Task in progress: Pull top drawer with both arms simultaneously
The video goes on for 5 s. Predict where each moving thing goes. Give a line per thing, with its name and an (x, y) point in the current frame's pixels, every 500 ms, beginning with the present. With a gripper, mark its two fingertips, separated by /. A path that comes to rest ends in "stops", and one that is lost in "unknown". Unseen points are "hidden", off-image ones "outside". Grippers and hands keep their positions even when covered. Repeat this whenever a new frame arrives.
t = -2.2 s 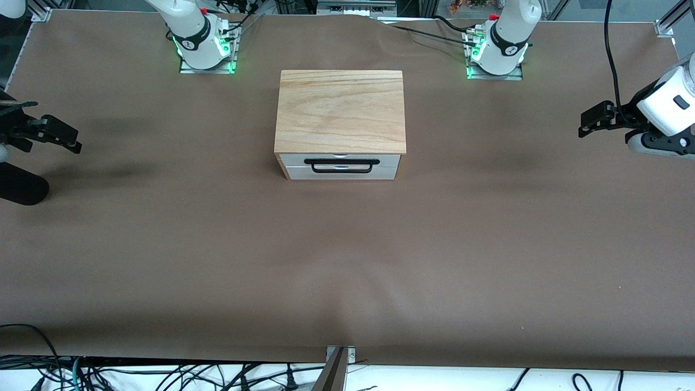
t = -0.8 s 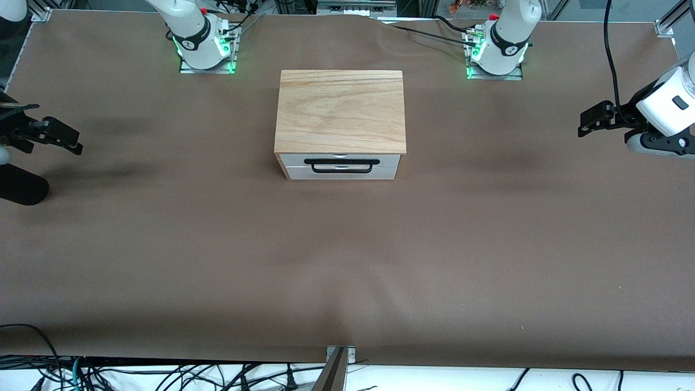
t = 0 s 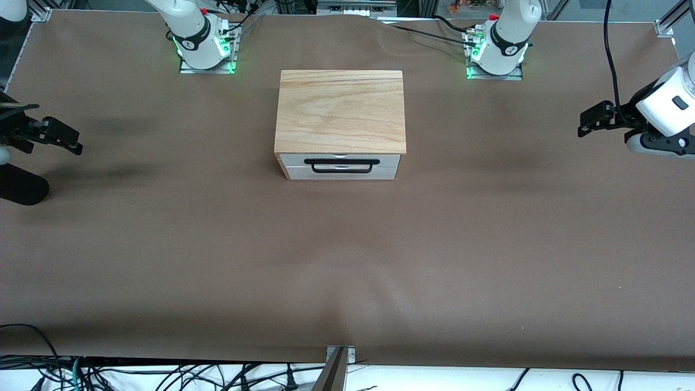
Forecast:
robot's left gripper: (580, 132)/(623, 138) (580, 132)/(623, 138) (563, 154)/(603, 157) (520, 183)/(553, 185) (473, 196)/(501, 197) (429, 199)/(446, 199) (403, 192)/(409, 200) (374, 169)/(373, 182) (370, 156)/(370, 173) (365, 160)/(366, 174) (359, 163)/(360, 172)
robot's right gripper: (33, 149)/(78, 151) (33, 149)/(78, 151) (43, 155)/(87, 157) (97, 170)/(133, 168) (162, 181)/(184, 176) (205, 185)/(214, 176) (230, 187)/(230, 176) (255, 186)/(251, 174) (278, 186)/(274, 172) (302, 181)/(298, 167) (312, 174)/(310, 160)

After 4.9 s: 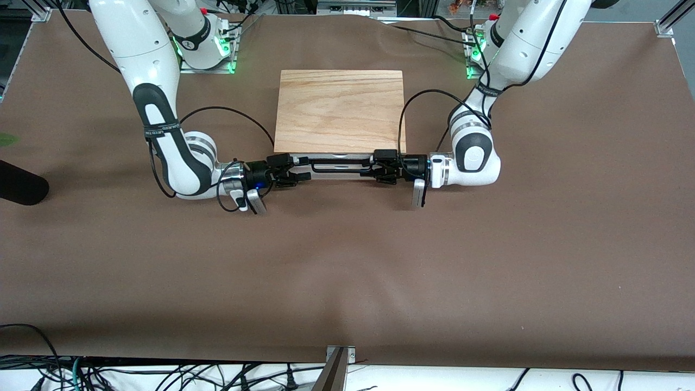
wooden drawer with white front and black handle: (340, 133) (340, 133) (340, 133) (340, 133) (340, 133) (340, 133) (340, 133) (340, 133) (340, 138) (340, 144) (340, 151)
robot's left gripper: (359, 163)/(360, 172) (359, 163)/(360, 172) (360, 164)/(361, 172) (360, 164)/(362, 171) (361, 164)/(361, 169) (361, 165)/(361, 168) (361, 165)/(361, 168) (361, 165)/(361, 168) (361, 166)/(361, 169) (362, 171)/(362, 174) (362, 185)/(362, 187)
robot's right gripper: (311, 174)/(309, 160) (316, 174)/(315, 160) (320, 173)/(319, 160) (326, 170)/(326, 160) (327, 168)/(326, 161) (319, 173)/(319, 166) (321, 169)/(321, 165) (321, 168)/(321, 165) (321, 169)/(321, 167) (322, 175)/(322, 173) (321, 189)/(321, 186)

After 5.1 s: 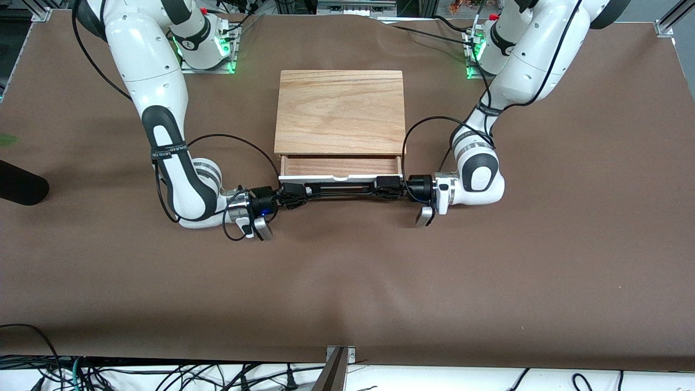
wooden drawer with white front and black handle: (340, 152) (340, 165) (340, 170) (340, 176) (339, 179) stops
robot's left gripper: (362, 188)/(362, 190) (362, 201)/(362, 202) (363, 207)/(363, 208) (368, 213)/(368, 215) (382, 219)/(383, 220) (408, 219)/(414, 220) (443, 193)/(460, 202) (497, 152)/(526, 166) (538, 128)/(577, 142) (569, 129)/(614, 141) (562, 124)/(604, 136)
robot's right gripper: (321, 192)/(321, 190) (322, 205)/(322, 202) (322, 211)/(322, 209) (321, 216)/(321, 213) (307, 235)/(307, 230) (299, 241)/(299, 230) (274, 252)/(282, 241) (233, 257)/(250, 246) (192, 253)/(220, 247) (117, 231)/(157, 224) (25, 177)/(68, 176)

